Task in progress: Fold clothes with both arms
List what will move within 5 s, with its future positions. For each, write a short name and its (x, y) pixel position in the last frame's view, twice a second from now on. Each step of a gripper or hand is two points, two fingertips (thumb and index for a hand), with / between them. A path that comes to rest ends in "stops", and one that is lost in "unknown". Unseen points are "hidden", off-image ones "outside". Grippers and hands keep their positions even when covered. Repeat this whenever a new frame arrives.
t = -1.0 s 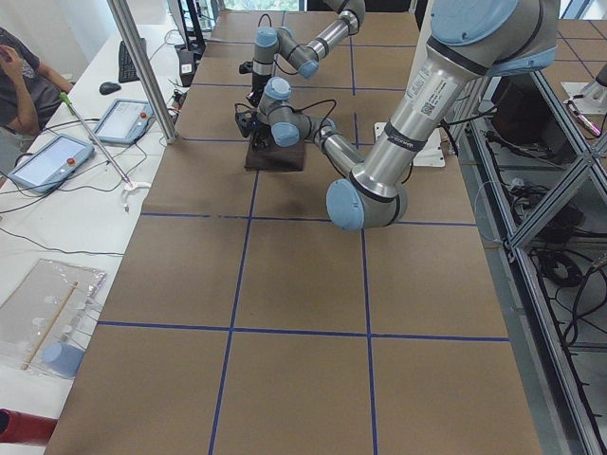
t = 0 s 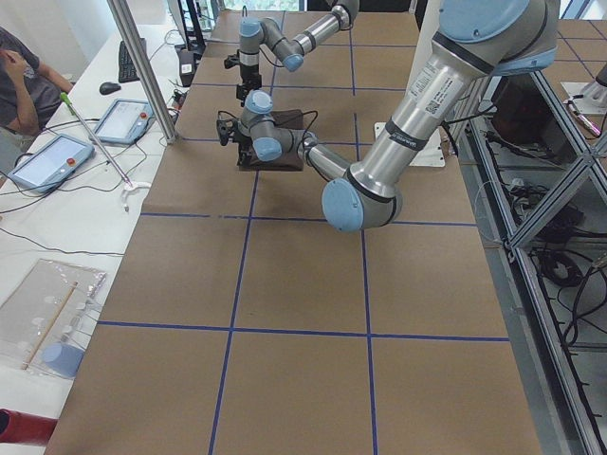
human hand on the left: (3, 55)/(5, 49) (3, 55)/(4, 49) (2, 54)/(4, 48) (3, 54)/(5, 48) (6, 55)/(8, 49) (10, 56)/(12, 50) (11, 57)/(13, 51) (7, 56)/(8, 50) (11, 61)/(13, 56) (37, 79)/(42, 80) (62, 98)/(71, 104)
robot's left gripper: (240, 164)/(236, 144) (245, 179)/(245, 156) (216, 221)/(230, 201) (225, 278)/(245, 255) (238, 297)/(256, 271) (262, 320)/(277, 291) (275, 336)/(290, 305) (276, 339)/(291, 307) (275, 336)/(290, 305) (275, 336)/(289, 305) (276, 335)/(282, 301)
robot's right gripper: (245, 108)/(256, 101) (250, 86)/(256, 76) (262, 44)/(262, 35) (283, 22)/(282, 16) (290, 18)/(290, 12) (290, 14)/(291, 8) (292, 13)/(293, 7) (303, 13)/(304, 6) (309, 11)/(310, 5) stops

